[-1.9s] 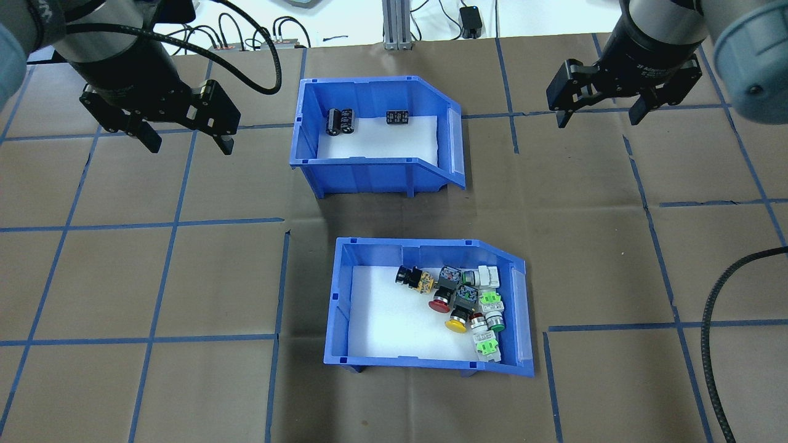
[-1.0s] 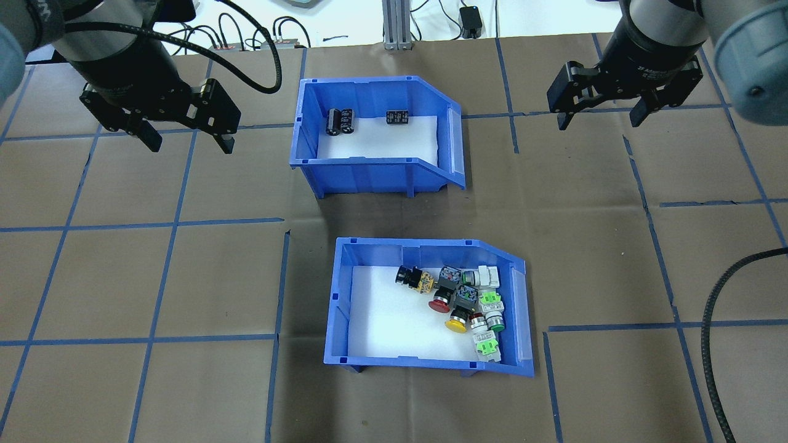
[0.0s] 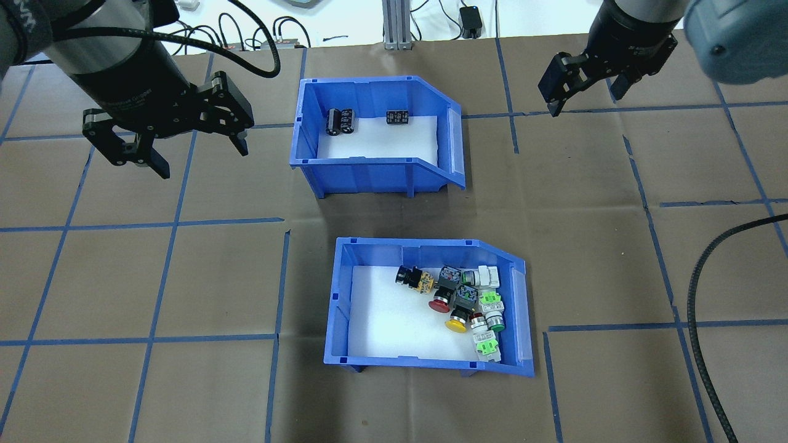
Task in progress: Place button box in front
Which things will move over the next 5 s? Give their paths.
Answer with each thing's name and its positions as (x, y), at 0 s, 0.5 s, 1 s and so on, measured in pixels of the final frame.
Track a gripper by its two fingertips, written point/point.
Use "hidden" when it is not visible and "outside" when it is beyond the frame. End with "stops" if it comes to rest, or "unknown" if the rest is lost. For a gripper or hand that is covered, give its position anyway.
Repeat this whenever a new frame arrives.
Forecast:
blue bin with push buttons: (428, 305) (428, 305) (428, 305) (428, 305) (428, 305) (428, 305) (428, 305) (428, 305) (427, 303) (423, 297) (353, 231)
blue bin with black capacitors: (378, 135) (378, 135) (378, 135) (378, 135) (378, 135) (378, 135) (378, 135) (382, 127) (429, 90) (510, 54) (604, 46)
robot's left gripper: (172, 173)/(243, 153) (230, 273)/(285, 219) (268, 369)/(298, 299) (325, 401)/(339, 332) (369, 398)/(371, 334) (392, 402)/(393, 341) (395, 400)/(395, 341) (398, 391)/(398, 344) (401, 371)/(401, 361) (396, 348)/(396, 348) (322, 271)/(322, 271)
robot's right gripper: (553, 111)/(612, 96) (514, 91)/(558, 61) (448, 112)/(475, 72) (379, 160)/(393, 117) (350, 187)/(356, 145) (351, 194)/(353, 160) (362, 173)/(362, 170) (366, 160)/(366, 159) (411, 121)/(411, 120) (495, 82)/(495, 81) (605, 66)/(605, 65)

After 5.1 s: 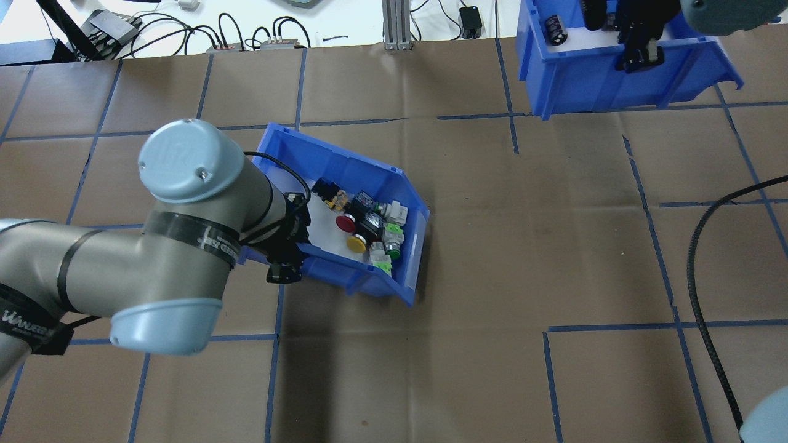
blue bin with push buttons: (337, 215) (311, 128) (340, 71) (380, 59) (413, 72) (411, 94) (403, 103) (396, 128) stops
blue bin with black capacitors: (624, 46) (665, 76) (670, 128) (674, 146) (674, 162) (670, 177) (669, 184) (660, 213) (634, 255) (579, 266) (530, 270)
robot's left gripper: (308, 253)/(308, 253) (291, 150)/(291, 150) (326, 84)/(326, 84) (376, 51)/(376, 51) (409, 57)/(408, 54) (403, 84)/(399, 58) (385, 93)/(381, 52) (330, 108)/(344, 67) (253, 98)/(295, 66) (173, 81)/(231, 67) (126, 98)/(196, 89)
robot's right gripper: (622, 69)/(622, 68) (680, 108)/(680, 107) (689, 166)/(688, 165) (697, 184)/(697, 183) (695, 200)/(695, 199) (690, 221)/(689, 219) (689, 226)/(689, 225) (682, 260)/(682, 259) (644, 306)/(643, 304) (584, 320)/(584, 318) (528, 324)/(528, 323)

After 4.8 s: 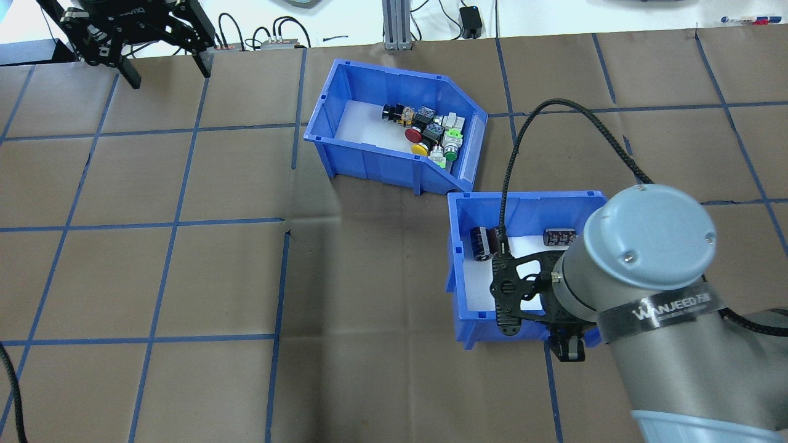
blue bin with black capacitors: (544, 268) (503, 273) (458, 278) (447, 273) stops
robot's left gripper: (141, 85)/(206, 76) (117, 129)/(190, 122) (122, 159)/(193, 152) (127, 184)/(198, 176) (136, 171)/(204, 168) (142, 162)/(208, 163) (144, 161)/(210, 162) (146, 164)/(211, 164) stops
robot's right gripper: (547, 321)/(547, 320) (493, 328)/(493, 327) (443, 333)/(443, 332) (432, 356)/(430, 303) (430, 354)/(429, 298) (440, 321)/(443, 262) (475, 229)/(494, 174) (528, 151)/(573, 114) (539, 118)/(599, 110) (550, 119)/(614, 117) (552, 125)/(616, 123)

